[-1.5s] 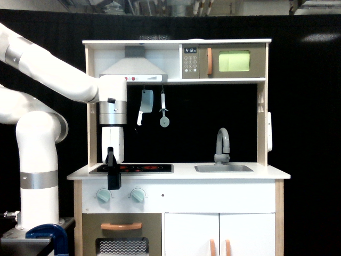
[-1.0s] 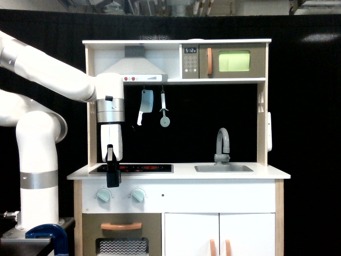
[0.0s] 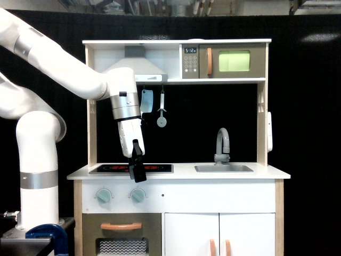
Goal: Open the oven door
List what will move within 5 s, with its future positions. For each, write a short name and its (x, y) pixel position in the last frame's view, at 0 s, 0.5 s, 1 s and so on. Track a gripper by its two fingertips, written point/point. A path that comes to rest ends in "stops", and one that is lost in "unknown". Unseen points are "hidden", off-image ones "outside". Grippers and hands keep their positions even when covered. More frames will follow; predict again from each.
gripper: (136, 173)/(143, 177) (158, 157)/(176, 159) (173, 150)/(199, 151) (188, 149)/(217, 150) (190, 143)/(219, 144) (190, 139)/(218, 140) (190, 136)/(217, 138) (193, 120)/(220, 122) (196, 96)/(222, 98) (197, 79)/(222, 80) (194, 67)/(219, 68)

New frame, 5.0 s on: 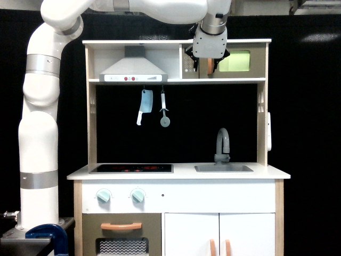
toy microwave oven door: (232, 61) (232, 61) (232, 61) (232, 61) (233, 61) (233, 61) (235, 61) (236, 60) (237, 60) (238, 60) (240, 59)
gripper: (194, 67)/(219, 68) (194, 62)/(218, 64) (197, 61)/(220, 63) (198, 61)/(221, 63) (207, 64)/(212, 64) (210, 64)/(210, 64) (213, 65)/(213, 65) (215, 65)/(215, 65) (219, 65)/(219, 65) (222, 65)/(222, 65) (226, 66)/(226, 66)

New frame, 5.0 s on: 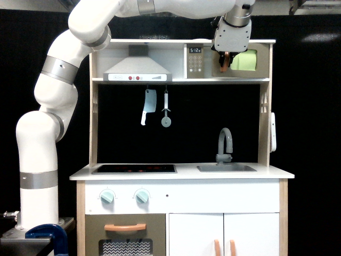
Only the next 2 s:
gripper: (226, 66)/(226, 66) (219, 63)/(239, 64) (215, 61)/(240, 63) (208, 69)/(234, 71) (193, 89)/(221, 91)

